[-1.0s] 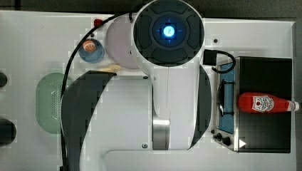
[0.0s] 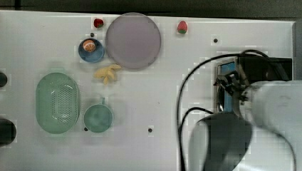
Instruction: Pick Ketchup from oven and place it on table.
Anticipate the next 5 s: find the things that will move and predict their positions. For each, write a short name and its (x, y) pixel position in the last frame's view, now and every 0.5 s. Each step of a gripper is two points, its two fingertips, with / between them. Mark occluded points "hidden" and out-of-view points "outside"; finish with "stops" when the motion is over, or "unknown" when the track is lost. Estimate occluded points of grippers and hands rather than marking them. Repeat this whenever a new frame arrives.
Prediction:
red ketchup bottle: hidden hidden (267, 103) (267, 103) (267, 103) hidden (129, 68) (175, 79) (178, 83) (174, 86) hidden
gripper: (238, 113)/(224, 84) (283, 124)/(280, 96) (278, 119)/(280, 94) (256, 114)/(256, 96) (269, 111)/(267, 92) (203, 67)/(193, 48) (127, 89)/(115, 79) (170, 97)/(160, 84) (171, 112)/(160, 97) (167, 103)/(155, 85) (174, 77)/(152, 45)

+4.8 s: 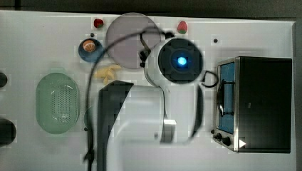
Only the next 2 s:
gripper: (164, 78)/(147, 52) (181, 95)/(159, 63) (175, 99)/(156, 72) (185, 98)/(167, 68) (179, 98)/(160, 69)

